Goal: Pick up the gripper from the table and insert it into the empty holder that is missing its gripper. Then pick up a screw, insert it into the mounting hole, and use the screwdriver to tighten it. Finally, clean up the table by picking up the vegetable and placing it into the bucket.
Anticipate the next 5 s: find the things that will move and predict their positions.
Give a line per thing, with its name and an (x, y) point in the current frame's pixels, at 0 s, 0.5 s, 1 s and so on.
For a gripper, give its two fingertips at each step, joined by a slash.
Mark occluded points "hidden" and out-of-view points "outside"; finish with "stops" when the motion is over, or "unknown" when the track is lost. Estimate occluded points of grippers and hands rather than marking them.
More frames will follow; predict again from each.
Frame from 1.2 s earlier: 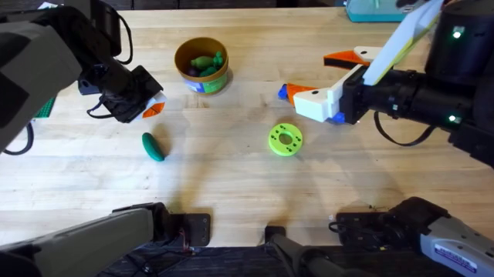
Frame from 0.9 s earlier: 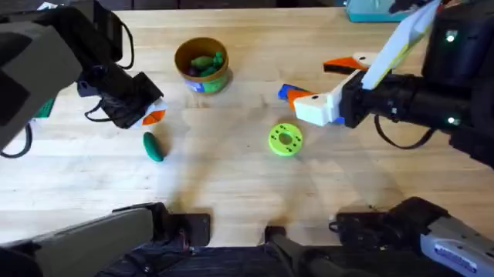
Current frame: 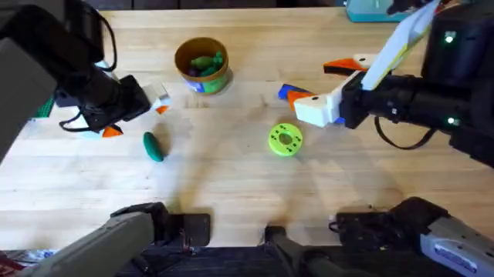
green toy cucumber: (154, 147) (154, 147) (155, 148) (155, 116) (169, 60) (194, 52) hidden hidden hidden hidden (190, 69)
left gripper: (123, 134)/(161, 114) (135, 147)/(169, 128) (147, 155)/(170, 141) (150, 118)/(161, 113) (164, 59)/(175, 55) (183, 48)/(202, 46) (168, 44)/(208, 46) (159, 43)/(211, 48) (156, 47)/(210, 54) (153, 51)/(208, 60) (151, 58)/(204, 67)
right gripper: (288, 92)/(323, 68) (288, 92)/(323, 68) (288, 92)/(323, 68) (285, 94)/(320, 70) (283, 97)/(317, 75) (287, 91)/(323, 67) (298, 77)/(336, 47) (306, 69)/(346, 37) (311, 72)/(351, 40) (315, 74)/(356, 44) (326, 77)/(367, 52)

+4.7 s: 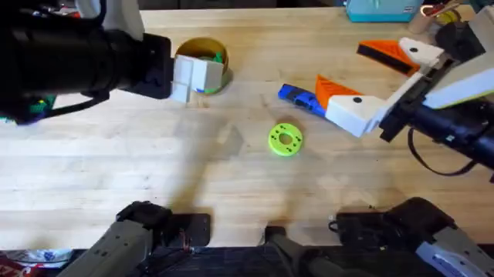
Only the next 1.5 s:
left gripper: (152, 52)/(208, 62) (149, 61)/(202, 70) (144, 69)/(195, 74) (140, 75)/(188, 77)
right gripper: (317, 75)/(358, 45) (331, 78)/(372, 56) (342, 82)/(384, 66) (350, 85)/(392, 74)

